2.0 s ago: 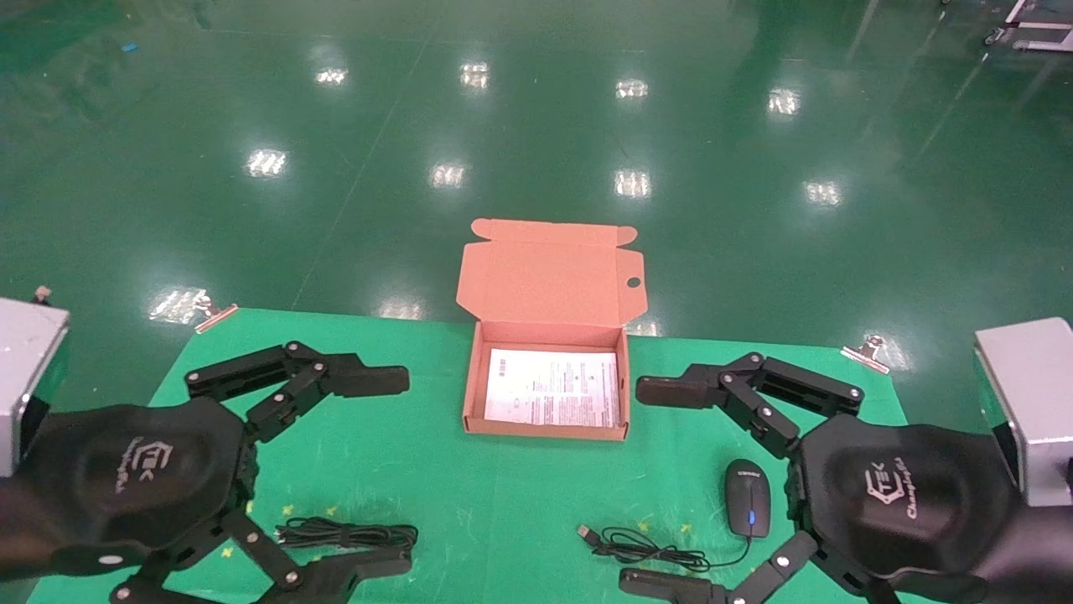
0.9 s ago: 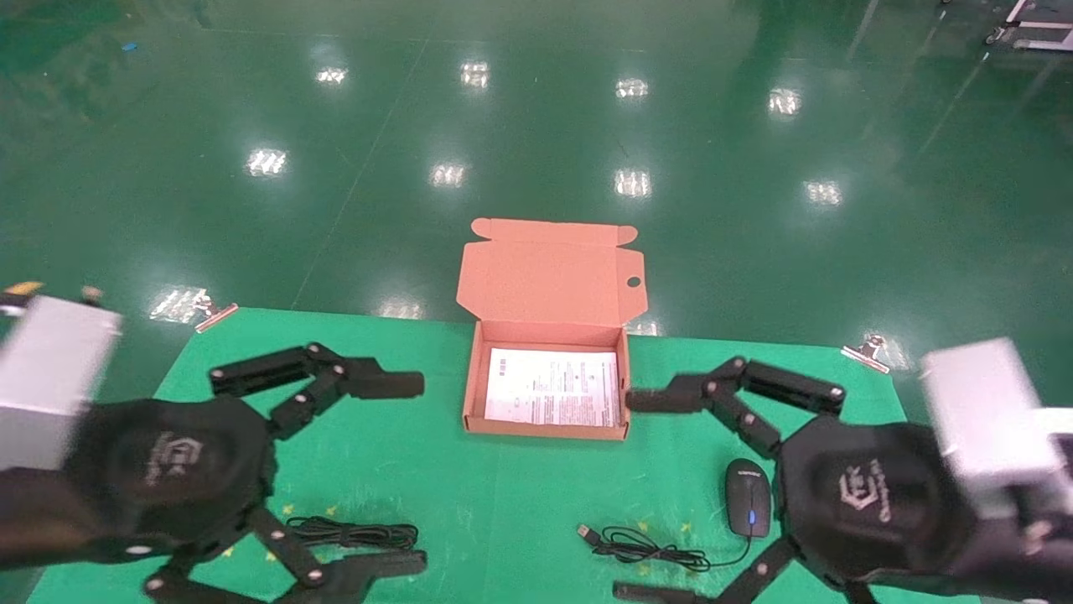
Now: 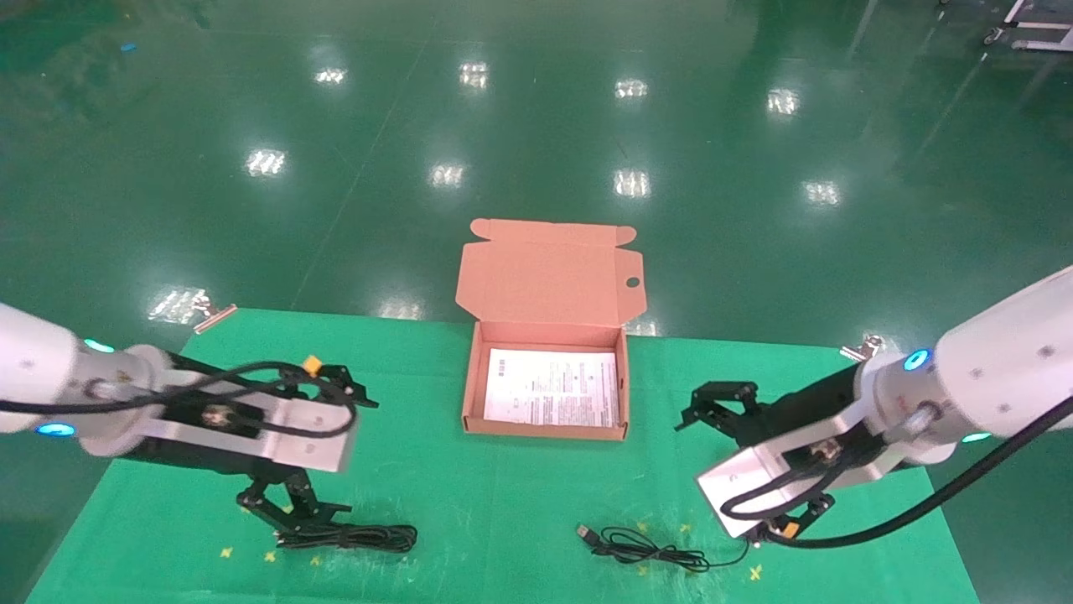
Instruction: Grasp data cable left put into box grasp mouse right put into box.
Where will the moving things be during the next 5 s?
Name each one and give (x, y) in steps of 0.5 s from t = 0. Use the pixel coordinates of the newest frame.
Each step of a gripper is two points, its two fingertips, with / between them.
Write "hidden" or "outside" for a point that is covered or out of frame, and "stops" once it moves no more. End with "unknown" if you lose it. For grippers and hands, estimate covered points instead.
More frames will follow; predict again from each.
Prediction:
bundled black data cable: (347, 535) (347, 535) (347, 535) (347, 535) (347, 535) (347, 535) (347, 535) (347, 532) (322, 510) (305, 372) (332, 213)
black wired mouse: hidden hidden (746, 498) (746, 498) (746, 498) (746, 498) (746, 498) (746, 498) (744, 492) (746, 403) (634, 240)
robot's left gripper: (352, 528)/(376, 445) (331, 563)/(357, 488) (338, 580)/(351, 509) (342, 574)/(346, 508) (337, 574)/(337, 510) (339, 570)/(338, 512) (342, 561)/(342, 524) (343, 549)/(343, 536) (321, 509)/(321, 500) (309, 383)/(308, 375) (328, 235)/(325, 225)
robot's right gripper: (728, 526)/(683, 453) (725, 544)/(689, 476) (704, 578)/(682, 507) (683, 585)/(672, 515) (675, 593)/(664, 523) (674, 590)/(665, 527) (670, 579)/(664, 537) (667, 565)/(664, 550) (691, 506)/(691, 501) (724, 334)/(725, 329) (626, 159)/(627, 153)

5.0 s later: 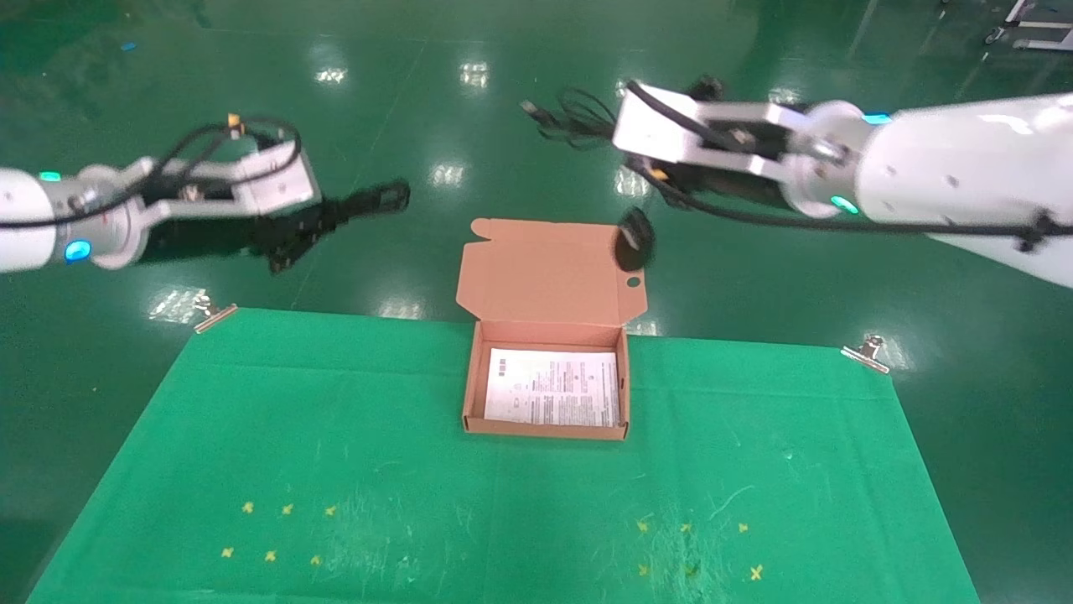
bundled black data cable: (332, 213) (329, 107) (320, 135) (293, 185) (278, 203) (278, 203) (278, 203) (344, 241) (446, 284) (519, 317) (546, 340)
black wired mouse: (634, 240) (563, 180) (551, 217) (538, 283) (508, 343) (500, 373) (511, 386) (522, 397) stops
robot's left gripper: (328, 235)/(325, 225) (324, 133)/(319, 122) (313, 144)/(309, 134) (279, 203)/(275, 194) (266, 217)/(262, 208) (265, 217)/(262, 208) (268, 219)/(265, 210) (336, 253)/(333, 244) (444, 295)/(442, 287) (516, 323)/(516, 315) (535, 346)/(534, 338)
robot's right gripper: (626, 159)/(627, 153) (542, 62)/(543, 56) (518, 94)/(520, 88) (503, 194)/(504, 189) (477, 268)/(478, 263) (503, 329)/(505, 324) (521, 347)/(523, 343) (545, 328)/(552, 314) (643, 295)/(662, 258) (719, 302)/(750, 245) (727, 307)/(761, 246)

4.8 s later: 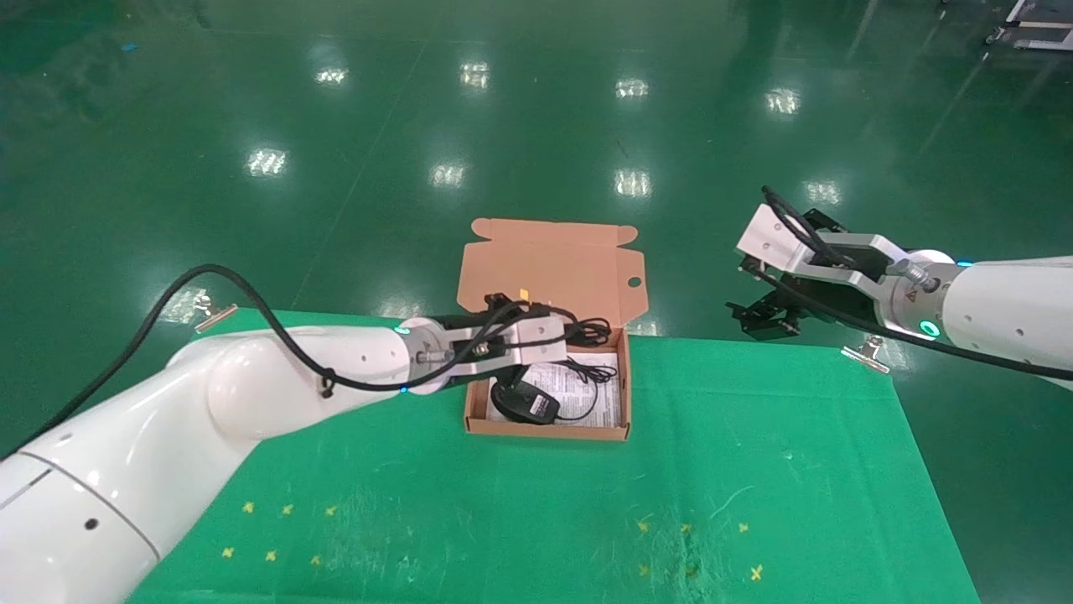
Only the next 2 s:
bundled black data cable: (547, 339) (544, 342) (542, 367) (541, 386) (540, 388)
robot's left gripper: (533, 340)/(532, 332) (534, 348)/(533, 340) (528, 339)/(527, 320) (468, 246)/(462, 203) (444, 251)/(430, 194)
robot's right gripper: (727, 306)/(760, 246) (728, 307)/(762, 246) (728, 303)/(762, 242) (736, 239)/(774, 171) (735, 251)/(772, 185)

